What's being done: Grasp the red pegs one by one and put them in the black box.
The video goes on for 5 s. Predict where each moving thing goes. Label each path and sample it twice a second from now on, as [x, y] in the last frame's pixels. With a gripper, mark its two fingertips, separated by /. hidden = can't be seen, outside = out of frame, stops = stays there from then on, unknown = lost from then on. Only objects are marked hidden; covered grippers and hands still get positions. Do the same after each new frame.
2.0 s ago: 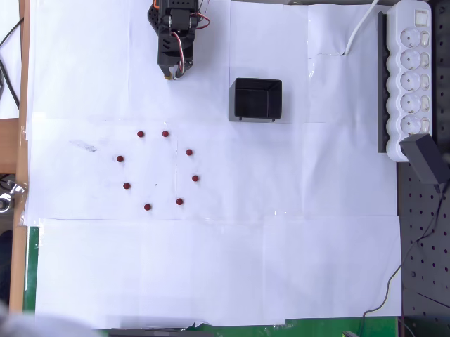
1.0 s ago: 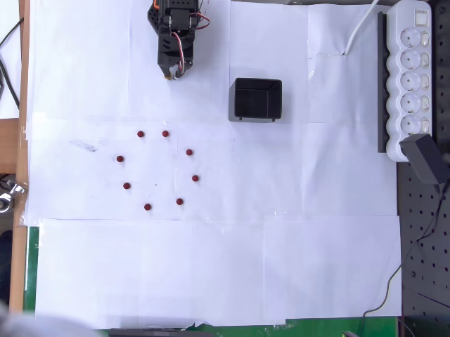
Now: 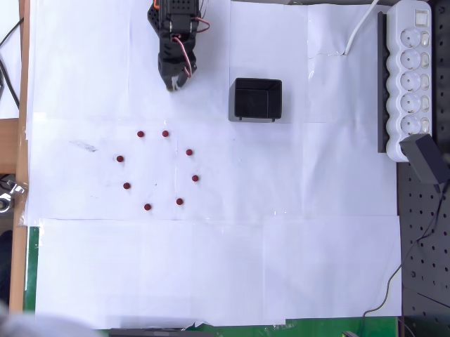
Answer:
red peg: [165, 133] [165, 133] [165, 133] [165, 133] [165, 133] [165, 133] [166, 133] [182, 120] [216, 90] [259, 96] [263, 111]
black robot gripper: [171, 91]/[178, 88] [168, 107]/[179, 107] [165, 115]/[179, 117] [163, 121]/[178, 124] [165, 126]/[179, 128] [162, 131]/[176, 134] [161, 132]/[173, 134] [177, 119]/[187, 120] [211, 88]/[221, 88] [252, 95]/[263, 94] [245, 109]/[259, 108]

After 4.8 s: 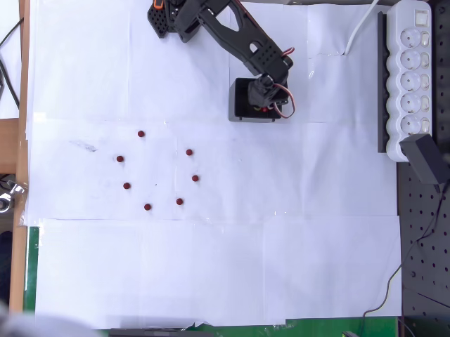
red peg: [264, 110] [261, 112] [257, 115] stops
red peg: [141, 133] [141, 133] [141, 133] [141, 133] [141, 133] [141, 133] [141, 133] [140, 133] [147, 130] [187, 114] [241, 100]
black robot gripper: [257, 109]/[269, 107] [227, 110]/[243, 108] [197, 110]/[217, 108] [166, 118]/[188, 118] [148, 124]/[169, 127] [139, 125]/[159, 131] [136, 128]/[156, 135] [135, 132]/[152, 138] [143, 129]/[152, 131] [182, 114]/[192, 114] [237, 100]/[247, 99]

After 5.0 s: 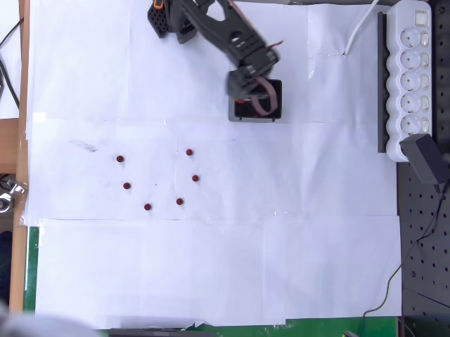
red peg: [241, 100] hidden [246, 107] [245, 114] [245, 116] [245, 117] [245, 117] [245, 117] [245, 117] hidden hidden
black robot gripper: [236, 100]/[246, 98] [246, 104]/[257, 102] [251, 107]/[268, 103] [187, 115]/[207, 113] [174, 132]/[195, 132] [178, 140]/[198, 140] [181, 145]/[200, 145] [181, 148]/[200, 148] [181, 152]/[201, 151] [181, 154]/[196, 153] [183, 157]/[193, 156]

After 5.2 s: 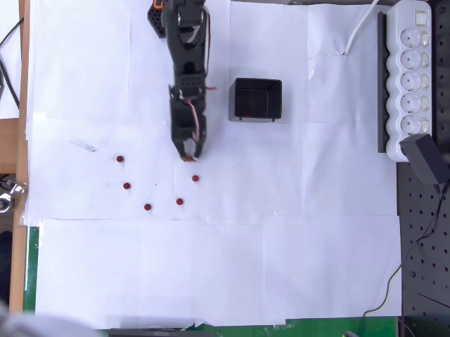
red peg: [190, 159] hidden hidden hidden [241, 98] stops
black robot gripper: [185, 159]/[195, 159] [209, 141]/[221, 139] [234, 122]/[247, 119] [252, 107]/[267, 103] [196, 116]/[213, 114] [143, 127]/[160, 130] [115, 136]/[130, 143] [116, 147]/[131, 154] [113, 154]/[129, 161] [114, 156]/[126, 162] [114, 158]/[124, 162]

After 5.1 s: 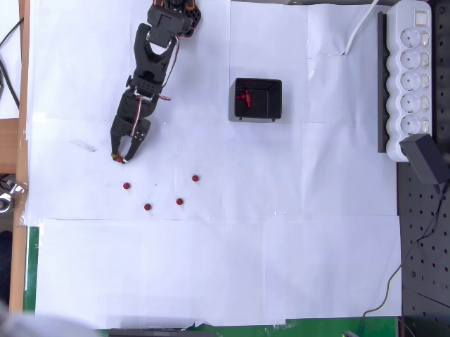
red peg: [119, 159] hidden hidden hidden hidden hidden [244, 103] stops
black robot gripper: [115, 158]/[123, 162] [163, 133]/[172, 134] [205, 112]/[216, 111] [223, 108]/[236, 105] [240, 103]/[257, 99] [212, 125]/[229, 122] [180, 151]/[198, 149] [182, 164]/[202, 163] [183, 170]/[204, 168] [185, 176]/[206, 174] [186, 180]/[206, 178]

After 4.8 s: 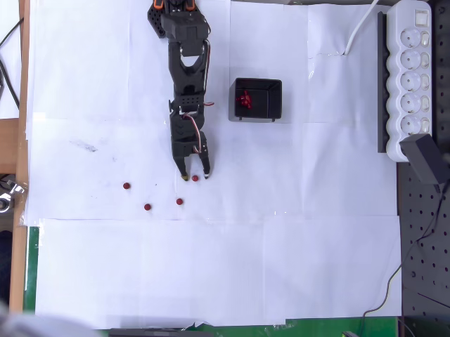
red peg: [195, 178] [195, 178] [193, 178] [215, 151] [244, 117] [253, 102] [248, 101] [244, 99] stops
black robot gripper: [186, 180]/[207, 178] [187, 180]/[204, 178] [188, 180]/[199, 178] [210, 152]/[220, 150] [238, 118]/[249, 115] [230, 110]/[243, 107] [197, 119]/[215, 118] [164, 128]/[186, 128] [131, 153]/[151, 158] [124, 168]/[144, 174] [117, 183]/[137, 190]

